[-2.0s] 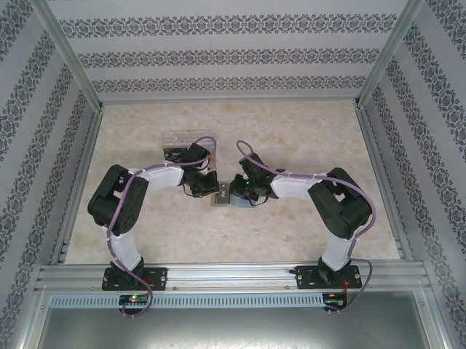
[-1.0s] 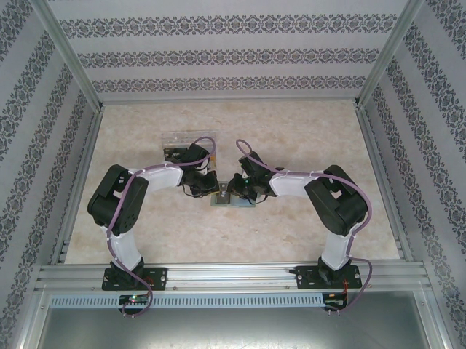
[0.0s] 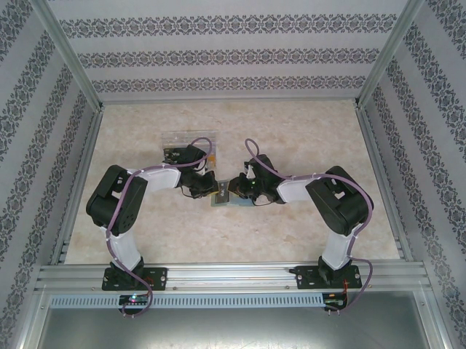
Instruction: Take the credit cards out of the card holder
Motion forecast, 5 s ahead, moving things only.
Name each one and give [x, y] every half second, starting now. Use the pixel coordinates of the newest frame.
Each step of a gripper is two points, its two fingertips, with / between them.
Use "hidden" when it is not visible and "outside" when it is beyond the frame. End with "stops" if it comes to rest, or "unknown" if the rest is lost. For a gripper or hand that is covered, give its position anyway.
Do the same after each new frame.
black VIP card: [223, 192] [224, 192] [225, 193] [235, 190] [239, 185] [236, 179] [233, 173] [217, 166] [198, 153] [186, 143] [178, 151]
robot's left gripper: [217, 192]/[217, 192] [217, 192]/[218, 192] [217, 193]/[218, 192] [215, 191]/[222, 188] [219, 185]/[234, 176] [229, 181]/[238, 172] [231, 174]/[232, 173] [220, 170]/[220, 170] [197, 155]/[197, 155] [188, 141]/[188, 141] [174, 152]/[174, 152]
robot's right gripper: [227, 189]/[229, 190] [229, 190]/[230, 190] [233, 189]/[233, 190] [243, 191]/[243, 191] [244, 182]/[245, 182] [240, 173]/[240, 173] [240, 172]/[240, 172] [239, 174]/[249, 182] [245, 175]/[263, 181] [251, 171]/[270, 178] [250, 168]/[268, 174]

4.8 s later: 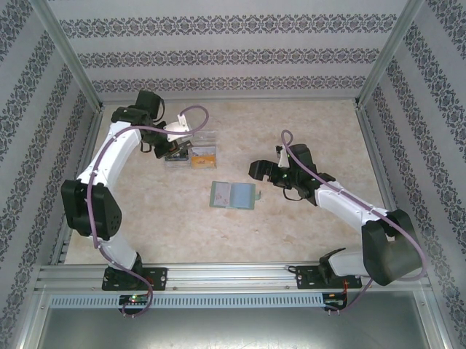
robot's left gripper: [178, 149]/[178, 149] [173, 154]/[173, 154] [175, 141]/[175, 141] [174, 146]/[174, 146] [172, 149]/[172, 149] [173, 144]/[174, 150] [173, 137]/[174, 145] [170, 144]/[172, 152] [171, 146]/[173, 153] stops
robot's right gripper: [251, 170]/[269, 176] [245, 163]/[263, 170] [238, 162]/[257, 169] [237, 161]/[256, 168] [236, 161]/[255, 168] [234, 162]/[253, 170] [231, 167]/[250, 173] stops

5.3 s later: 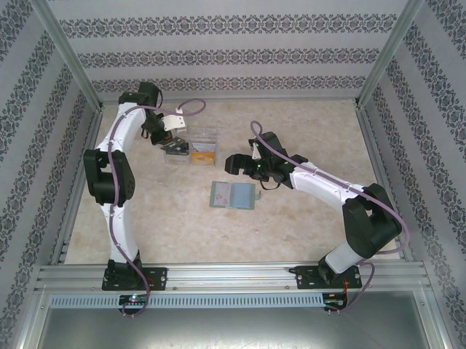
robot's left gripper: [170, 142]/[170, 142] [170, 140]/[170, 140] [172, 141]/[172, 141] [177, 142]/[176, 146] [176, 125]/[178, 134] [166, 136]/[177, 144] [155, 154]/[180, 156] [161, 171]/[183, 164] [191, 187]/[203, 182] [203, 191]/[211, 187] [210, 191]/[215, 188]
robot's right gripper: [228, 167]/[248, 172] [227, 168]/[248, 173] [227, 168]/[248, 173] [227, 168]/[248, 173] [227, 174]/[248, 177] [218, 192]/[238, 189] [227, 199]/[246, 195] [231, 198]/[243, 196] [233, 197]/[246, 196] [225, 193]/[235, 194] [228, 194]/[233, 194]

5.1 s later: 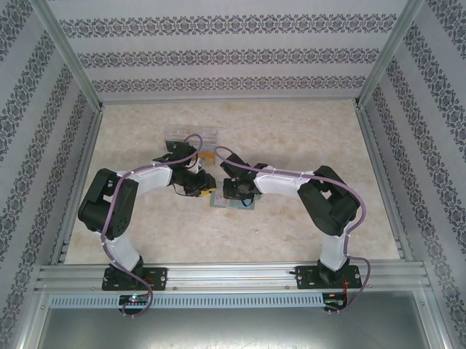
pale pink card with black stripe: [222, 194] [222, 194] [222, 194] [222, 194] [223, 194] [225, 194] [228, 194] [234, 196] [233, 195] [230, 194] [226, 193]
robot's left gripper: [211, 192]/[216, 189] [214, 192]/[219, 190] [212, 192]/[220, 189] [216, 192]/[218, 191] [217, 189]/[217, 189] [222, 190]/[227, 187] [229, 192]/[238, 188] [227, 191]/[233, 189] [225, 197]/[230, 195] [227, 194]/[228, 193] [222, 191]/[222, 191]
robot's right gripper: [229, 194]/[233, 195] [230, 194]/[234, 195] [230, 194]/[234, 194] [230, 194]/[234, 194] [230, 185]/[238, 186] [239, 186]/[246, 187] [244, 182]/[252, 185] [242, 186]/[247, 188] [239, 192]/[244, 194] stops

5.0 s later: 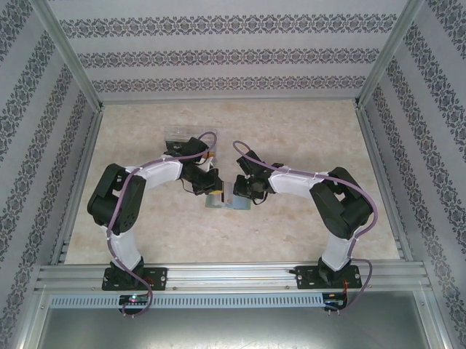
pale pink card with black stripe: [226, 193] [212, 173] [205, 146] [204, 137] [205, 139] [205, 141] [205, 143] stops
robot's left gripper: [221, 191]/[222, 191] [206, 174]/[206, 174] [204, 144]/[204, 144] [199, 136]/[200, 136] [167, 156]/[179, 142] [144, 170]/[164, 156] [144, 172]/[164, 159] [145, 173]/[165, 159] stops
robot's right gripper: [238, 192]/[243, 193] [233, 174]/[246, 178] [211, 140]/[221, 147] [209, 138]/[212, 141] [215, 143]/[215, 143] [208, 145]/[209, 145] [208, 144]/[208, 143] [208, 145]/[208, 144] [210, 145]/[210, 145] [210, 147]/[210, 147] [210, 150]/[211, 145]

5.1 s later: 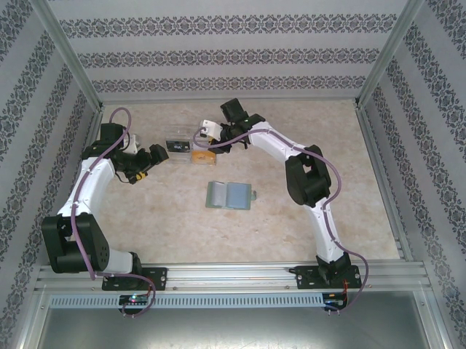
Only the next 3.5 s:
robot's left gripper: [148, 173]/[167, 159] [145, 173]/[165, 159] [128, 165]/[149, 151] [121, 171]/[143, 159] [125, 170]/[149, 166] [137, 166]/[161, 166] stops
robot's right gripper: [210, 148]/[211, 143] [210, 138]/[218, 126] [264, 139]/[292, 134] [320, 167]/[348, 174] [311, 165]/[337, 169] [302, 163]/[328, 163] [302, 159]/[328, 160] [305, 158]/[330, 160]

